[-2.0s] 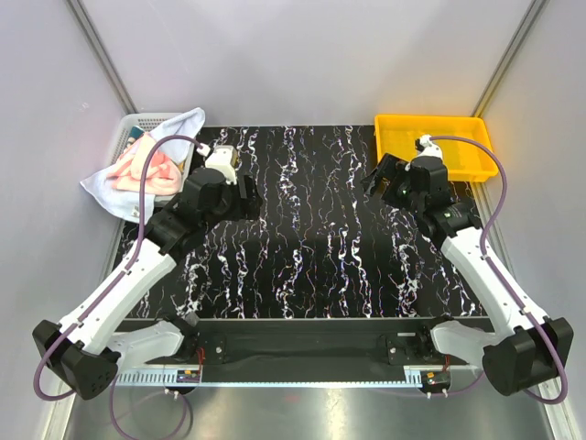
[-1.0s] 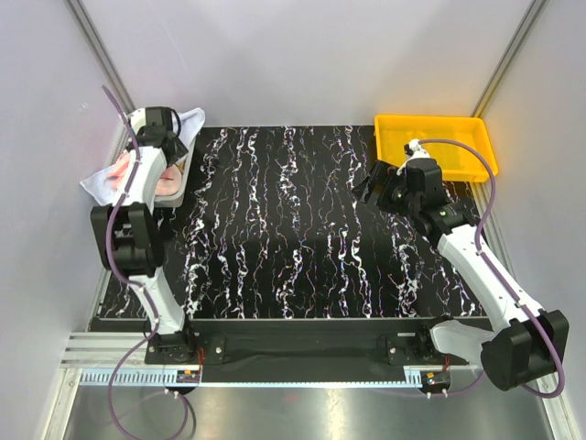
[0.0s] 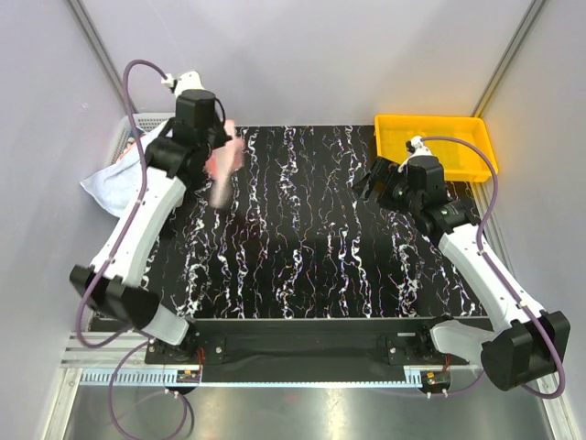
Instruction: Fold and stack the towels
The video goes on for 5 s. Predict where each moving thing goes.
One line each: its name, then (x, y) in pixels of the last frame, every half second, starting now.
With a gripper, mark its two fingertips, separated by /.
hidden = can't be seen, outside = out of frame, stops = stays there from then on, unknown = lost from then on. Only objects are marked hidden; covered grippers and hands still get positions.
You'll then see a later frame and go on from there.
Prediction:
pink rabbit towel: (224, 162) (261, 206) (296, 248) (292, 247) (292, 247) (292, 247) (292, 247) (292, 247) (292, 247) (291, 247) (297, 241)
robot's left gripper: (215, 131)/(215, 131) (249, 195)/(268, 191) (272, 232)/(289, 230) (301, 274)/(320, 280) (302, 282)/(322, 291) (310, 287)/(314, 288) (305, 288)/(315, 292) (299, 283)/(299, 283) (271, 281)/(271, 281) (271, 283)/(271, 283) (267, 273)/(267, 273)
robot's right gripper: (353, 187)/(379, 196) (352, 183)/(378, 193) (327, 227)/(347, 230) (320, 252)/(335, 253) (320, 254)/(334, 255) (315, 255)/(326, 256) (315, 255)/(326, 256) (315, 255)/(325, 256) (318, 261)/(332, 262) (320, 264)/(325, 263) (334, 258)/(334, 258)

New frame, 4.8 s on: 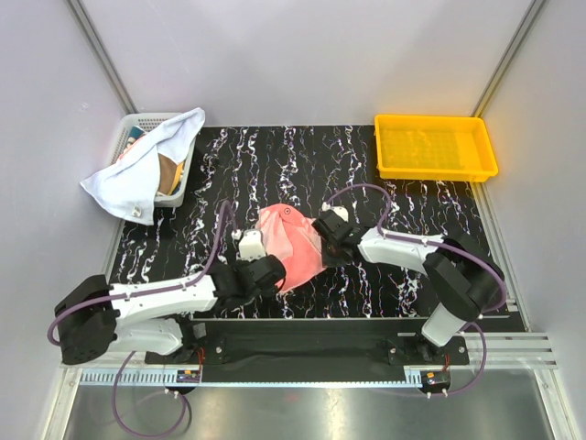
pink rabbit towel: (290, 246) (308, 234) (294, 196) (285, 159) (285, 127) (289, 195) (290, 218) (291, 231) stops
robot's left gripper: (269, 277)/(270, 277) (271, 241)/(272, 241) (248, 171)/(248, 171) (239, 79)/(239, 79) (240, 111)/(240, 111) (264, 259)/(264, 259) (258, 276)/(258, 276) (243, 265)/(258, 257) (241, 164)/(255, 158) (245, 175)/(258, 170) (246, 174)/(257, 170)
robot's right gripper: (328, 264)/(328, 264) (332, 212)/(332, 212) (341, 144)/(341, 144) (333, 85)/(333, 85) (338, 108)/(338, 108) (342, 254)/(342, 254) (338, 278)/(338, 278) (333, 255)/(348, 258) (322, 154)/(331, 157) (316, 165)/(326, 167) (311, 164)/(321, 165)

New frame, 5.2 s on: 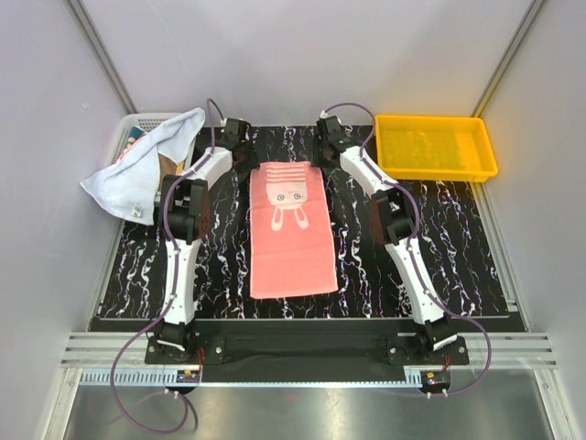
pink rabbit towel: (291, 231) (290, 224) (289, 217) (288, 210) (289, 226) (289, 234) (288, 236) stops
robot's left gripper: (251, 170)/(258, 168) (254, 169)/(254, 169) (251, 143)/(251, 143) (247, 149)/(247, 149) (255, 182)/(255, 182) (251, 205)/(251, 205) (247, 221)/(247, 221) (247, 234)/(247, 234) (244, 236)/(244, 236) (244, 246)/(244, 246) (245, 245)/(245, 245)
robot's right gripper: (311, 165)/(319, 165) (318, 165)/(318, 165) (324, 147)/(324, 147) (328, 148)/(328, 148) (332, 180)/(332, 180) (331, 203)/(331, 203) (332, 221)/(332, 221) (331, 228)/(331, 228) (329, 232)/(329, 232) stops

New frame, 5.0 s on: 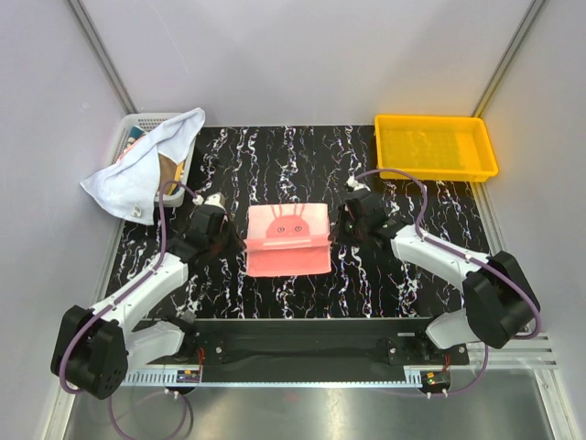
robot's left gripper: (245, 245)/(245, 245) (246, 258)/(246, 258) (242, 263)/(246, 261) (250, 245)/(255, 244) (248, 222)/(254, 220) (247, 211)/(253, 209) (243, 207)/(251, 204) (246, 210)/(258, 206) (245, 214)/(258, 209) stops
robot's right gripper: (330, 238)/(330, 238) (331, 254)/(331, 254) (330, 260)/(335, 261) (325, 247)/(330, 248) (320, 223)/(325, 224) (322, 210)/(328, 210) (329, 204)/(337, 205) (327, 206)/(336, 207) (324, 207)/(334, 208) (323, 209)/(332, 210) (320, 207)/(328, 208)

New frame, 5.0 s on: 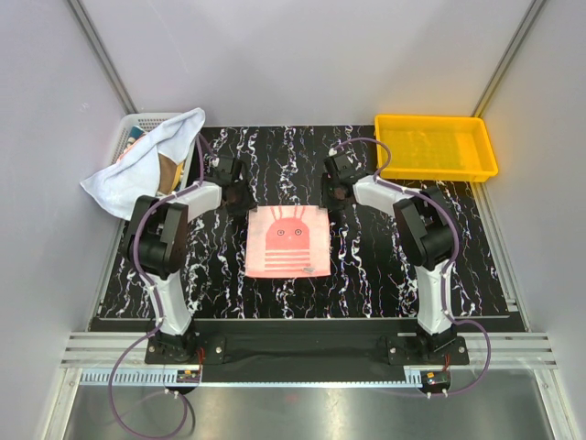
pink rabbit towel: (288, 242) (288, 238) (288, 224) (288, 226) (288, 231) (287, 233) (287, 235) stops
robot's left gripper: (245, 214)/(255, 210) (253, 207)/(254, 207) (253, 188)/(253, 188) (248, 198)/(248, 198) (246, 212)/(246, 212) (246, 223)/(246, 223) (245, 231)/(245, 231) (245, 237)/(245, 237) (240, 233)/(246, 231) (255, 240)/(261, 239) (255, 244)/(261, 242)
robot's right gripper: (320, 207)/(328, 208) (324, 205)/(326, 206) (327, 192)/(328, 192) (330, 194)/(331, 195) (328, 212)/(329, 212) (328, 223)/(329, 223) (328, 237)/(329, 237) (327, 241)/(330, 241) (326, 237)/(333, 237) (316, 249)/(322, 249) (315, 256)/(320, 256)

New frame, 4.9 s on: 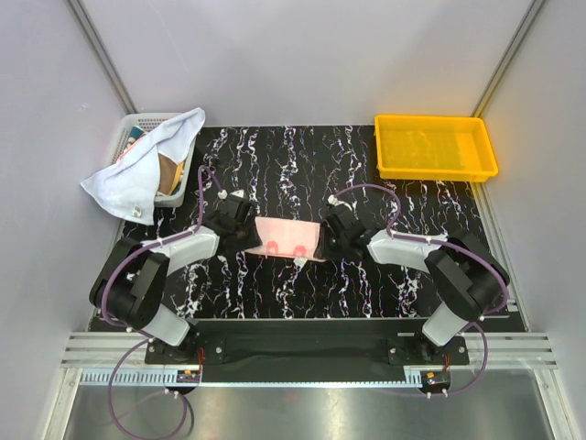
pink rabbit towel: (287, 238) (287, 238) (286, 238) (285, 236) (305, 219) (349, 169) (373, 141) (402, 143) (419, 146) stops
robot's left gripper: (255, 244)/(261, 242) (255, 244)/(261, 242) (256, 223)/(264, 221) (253, 224)/(261, 223) (250, 223)/(259, 222) (253, 217)/(262, 216) (255, 222)/(264, 222) (259, 223)/(268, 223) (261, 226)/(270, 226) (252, 208)/(262, 206) (173, 143)/(186, 132)
robot's right gripper: (315, 256)/(320, 256) (320, 237)/(333, 238) (320, 241)/(337, 242) (314, 238)/(319, 239) (341, 209)/(341, 209) (378, 144)/(379, 144) (410, 131)/(410, 131) (438, 142)/(438, 142) (444, 143)/(461, 142) (435, 114)/(464, 123) (342, 164)/(370, 170)

